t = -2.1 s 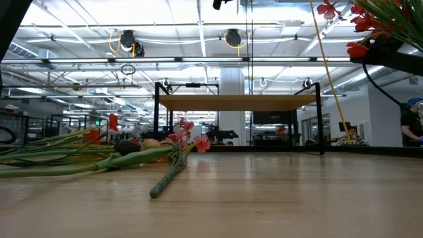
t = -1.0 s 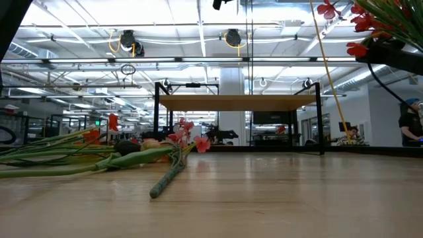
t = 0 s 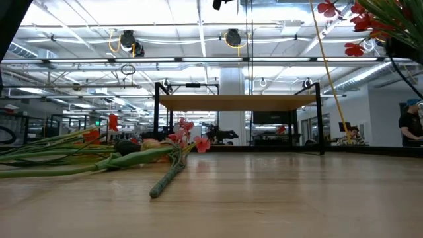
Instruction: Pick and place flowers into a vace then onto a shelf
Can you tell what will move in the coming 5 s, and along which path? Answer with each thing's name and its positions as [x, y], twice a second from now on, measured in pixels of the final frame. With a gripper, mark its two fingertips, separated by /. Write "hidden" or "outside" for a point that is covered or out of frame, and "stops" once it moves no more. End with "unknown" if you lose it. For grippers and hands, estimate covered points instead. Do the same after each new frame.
white tulip with green stem: hidden hidden hidden hidden hidden [377, 8] [367, 25] [364, 26] [367, 18] [350, 28] [353, 30]
red flower bunch with grassy leaves: [386, 22] [387, 22] [387, 21] [387, 21] [387, 21] [391, 21] [407, 21] [410, 20] [411, 16] [408, 21] [412, 18]
robot's left gripper: outside outside outside outside outside outside outside [264, 11]/outside [266, 15]/outside stops
robot's right gripper: outside outside outside outside outside outside [332, 29]/[332, 29] [322, 20]/[322, 20] [335, 25]/[335, 25] [342, 48]/[342, 48] [339, 49]/[339, 49]

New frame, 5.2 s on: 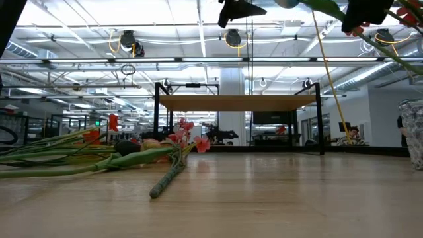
white tulip with green stem: [354, 30] [348, 42] [360, 33] [371, 27] [378, 29] [383, 36] [391, 28] [406, 13] [406, 10] [404, 8] [400, 5]
textured glass vase: [416, 129] [413, 126] [417, 125] [409, 123] [408, 123] [410, 123] [413, 123] [420, 122] hidden hidden hidden
red flower bunch with grassy leaves: [413, 17] [408, 21] [411, 26] [410, 23] [413, 31] [420, 56] hidden [420, 59] [418, 49] hidden hidden
robot's right gripper: [338, 46]/[338, 46] [331, 57]/[331, 57] [338, 49]/[338, 49] [351, 35]/[351, 35] [352, 35]/[352, 35] [375, 66]/[374, 66] [386, 58]/[383, 63] [401, 35]/[386, 56] [408, 5]/[392, 31] outside/[363, 17] outside/[350, 5]

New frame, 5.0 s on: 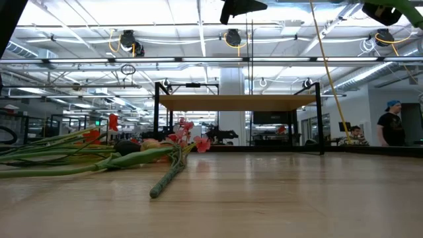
red flower bunch with grassy leaves: [61, 147] [61, 147] [61, 147] [61, 147] [61, 147] [61, 147] [61, 147] [61, 147] [61, 147] [78, 131] [107, 95]
dark purple tulip: [69, 154] [69, 154] [69, 154] [69, 154] [69, 154] [69, 154] [69, 154] [69, 154] [69, 154] [78, 145] [97, 124]
robot's left gripper: [267, 6]/outside [268, 5]/outside [268, 11]/outside [233, 28]/[256, 3] [118, 47]/[148, 41] [99, 65]/[130, 59] [62, 101]/[82, 100] [42, 133]/[75, 132] [55, 157]/[92, 152] [81, 152]/[83, 152] [128, 92]/[129, 92]
robot's right gripper: outside/[350, 4] outside outside outside outside outside outside outside outside outside outside

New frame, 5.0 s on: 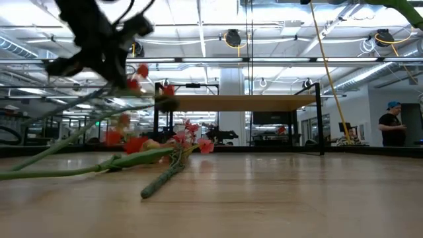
red flower bunch with grassy leaves: [106, 99] [122, 37] [131, 17] [140, 16] [132, 18] [124, 3] [100, 2] [86, 4] [71, 6] [59, 11] [51, 21]
dark purple tulip: [96, 126] [109, 99] [129, 85] [150, 84] [146, 74] [144, 100] [122, 153] stops
robot's left gripper: [126, 99]/[127, 98] [143, 17]/[144, 17] outside [138, 13]/[139, 13] [135, 21]/[135, 21] outside outside outside outside outside outside
robot's right gripper: outside outside outside outside outside outside outside outside outside/[238, 12] [236, 0]/[237, 13] [235, 5]/[238, 18]

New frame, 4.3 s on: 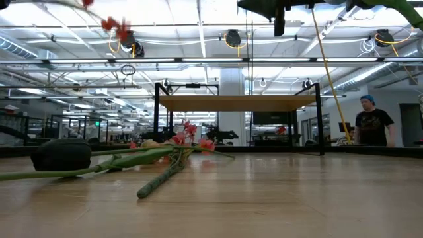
red flower bunch with grassy leaves: [63, 7] [55, 17] [46, 28] [39, 28] [35, 41] [38, 116] [45, 125] [50, 131] [50, 132] [50, 132] [46, 133]
robot's left gripper: outside outside [46, 5]/[46, 3] [17, 7]/[15, 1] outside outside outside outside outside outside outside
robot's right gripper: outside/[237, 12] [236, 2]/[238, 14] [233, 7]/[236, 19] [230, 15]/[233, 26] [231, 17]/[235, 28] [231, 18]/[235, 29] [229, 7]/[231, 19] outside/[227, 3] outside outside outside/[108, 10]

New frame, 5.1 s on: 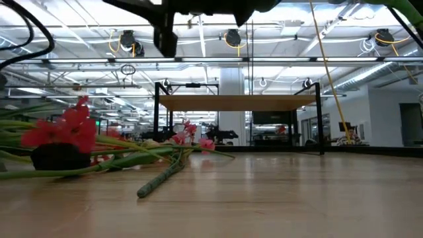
red flower bunch with grassy leaves: [45, 134] [46, 135] [48, 137] [52, 140] [57, 137] [67, 137] [78, 141] stops
dark purple tulip: [122, 153] [122, 153] [122, 153] [122, 153] [123, 147] [127, 148] [139, 152] stops
pink flower sprig with thick stem: [176, 159] [176, 159] [180, 158] [185, 158] [188, 157] [187, 157] [190, 157] [194, 157] stops
peach tulip with green stem: [93, 167] [93, 167] [92, 167] [91, 167] [93, 169] [93, 170] [91, 173] [89, 176] stops
robot's right gripper: outside/[104, 14] [94, 87]/[99, 105] [93, 119]/[99, 129] [104, 135]/[110, 143] [95, 162]/[101, 165] [83, 136]/[83, 136] [88, 135]/[88, 135] [89, 134]/[89, 134] [90, 133]/[90, 133] [93, 133]/[93, 133] [96, 132]/[96, 132]

